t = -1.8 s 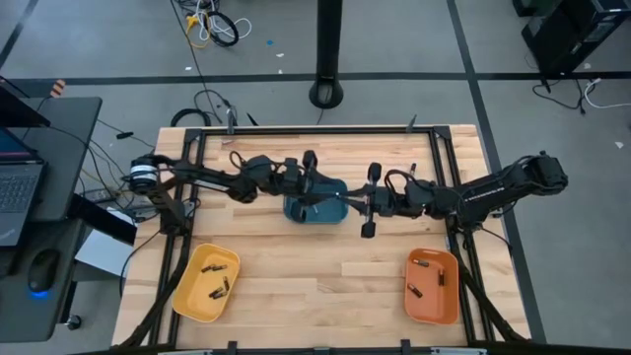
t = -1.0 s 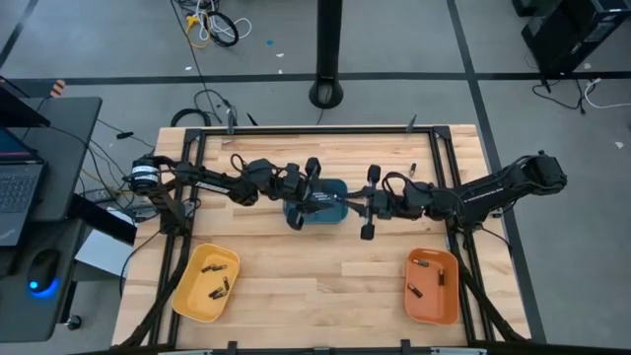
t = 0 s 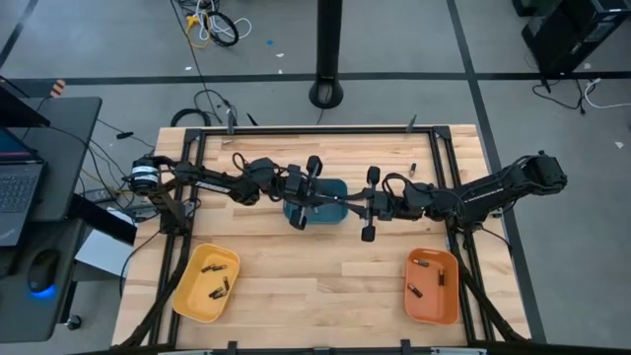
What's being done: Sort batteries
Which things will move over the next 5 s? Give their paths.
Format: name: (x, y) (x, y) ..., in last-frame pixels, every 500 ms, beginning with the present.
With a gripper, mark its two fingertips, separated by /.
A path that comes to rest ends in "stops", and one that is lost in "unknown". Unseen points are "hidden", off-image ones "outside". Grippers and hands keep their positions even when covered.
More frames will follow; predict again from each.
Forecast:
black and copper battery: (334, 198) (329, 198) (290, 218) (263, 255) hidden hidden hidden hidden hidden (222, 287) (222, 287)
robot's left gripper: (339, 200)/(338, 202) (332, 197)/(331, 199) (288, 217)/(288, 218) (246, 262)/(246, 264) (217, 276)/(217, 277) (224, 291)/(225, 292) (239, 289)/(240, 290) (229, 276)/(233, 281) (227, 267)/(230, 274) (285, 241)/(285, 242) (306, 215)/(306, 215)
robot's right gripper: (336, 200)/(337, 197) (338, 196)/(341, 186) (343, 196)/(345, 190) (343, 195)/(343, 193) (343, 192)/(343, 192) (343, 192)/(343, 192) (343, 192)/(343, 192) (343, 193)/(343, 191) (343, 193)/(343, 191) (353, 203)/(353, 202) (400, 228)/(400, 227)

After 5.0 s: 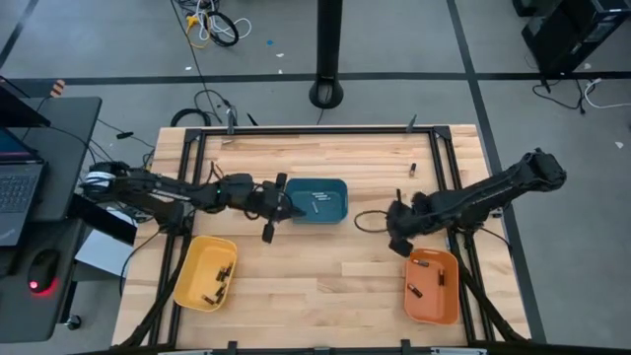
orange tray: (432, 286) (438, 303) (438, 304) (438, 306) stops
robot's left gripper: (306, 215)/(306, 215) (302, 204)/(302, 204) (299, 185)/(299, 185) (295, 183)/(295, 183) (295, 182)/(295, 183) (296, 180)/(296, 181) stops
robot's right gripper: (400, 228)/(400, 227) (425, 263)/(425, 263) (434, 243)/(436, 241) (435, 239)/(435, 238) (440, 241)/(440, 241) (445, 244)/(445, 243) (451, 251)/(451, 250) (452, 254)/(452, 253) (434, 240)/(434, 239) (434, 237)/(435, 237) (452, 239)/(452, 239)

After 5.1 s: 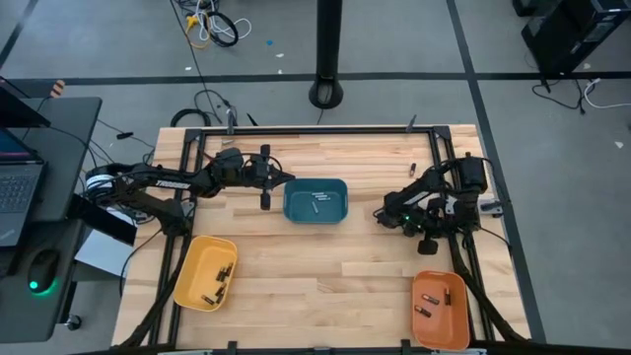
robot's right gripper: (449, 238)/(449, 237) (442, 234)/(442, 233) (442, 231)/(442, 230) (446, 230)/(446, 230) (447, 230)/(447, 230) (423, 230)/(423, 230) (421, 232)/(422, 230) (421, 230)/(426, 228) (433, 236)/(434, 235) (437, 235)/(437, 235) (423, 231)/(423, 230)

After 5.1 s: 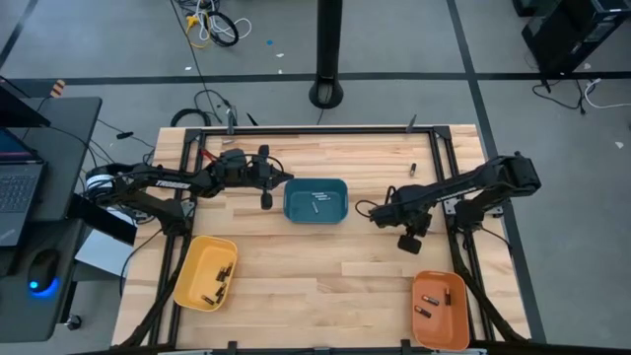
robot's right gripper: (422, 232)/(423, 230) (425, 232)/(428, 224) (425, 234)/(426, 229) (404, 232)/(404, 230) (384, 226)/(384, 224) (346, 197)/(347, 195) (321, 193)/(321, 191) (321, 197)/(321, 195) (318, 199)/(318, 192) (351, 218)/(351, 218) (390, 259)/(390, 259)

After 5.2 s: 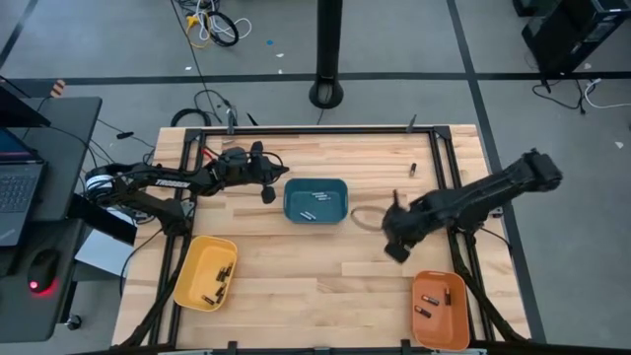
orange tray: (441, 310) (441, 310) (441, 310) (441, 310) (441, 310) (441, 310) (441, 310) (441, 310) (439, 305) (437, 298) (437, 296)
robot's right gripper: (401, 243)/(401, 243) (403, 184)/(406, 184) (410, 173)/(418, 173) (408, 169)/(417, 170) (402, 173)/(405, 173) (384, 180)/(386, 178) (393, 256)/(395, 254) (436, 280)/(438, 278) (435, 285)/(437, 284) (429, 274)/(432, 271) (419, 282)/(427, 276)

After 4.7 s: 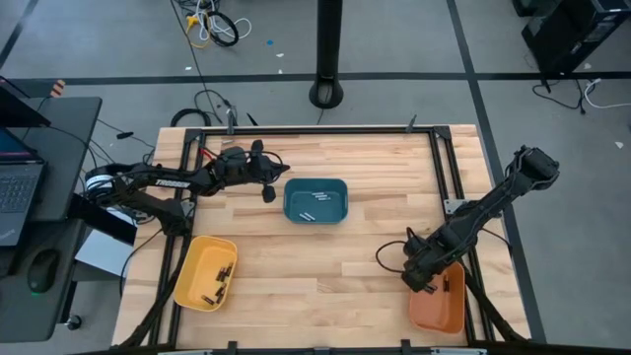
robot's left gripper: (290, 167)/(290, 167) (290, 167)/(290, 167) (290, 167)/(290, 167) (290, 167)/(290, 167) (290, 167)/(290, 167) (289, 164)/(289, 165) (270, 157)/(270, 157) (234, 149)/(235, 150) (226, 147)/(228, 150) (220, 140)/(226, 149) (220, 142)/(227, 150)
robot's right gripper: (424, 280)/(428, 276) (417, 286)/(421, 282) (410, 300)/(410, 300) (433, 270)/(433, 269) (418, 260)/(418, 260) (401, 245)/(401, 245) (343, 191)/(343, 191) (338, 192)/(338, 192) (338, 196)/(338, 196) (337, 200)/(337, 200) (337, 202)/(337, 201)

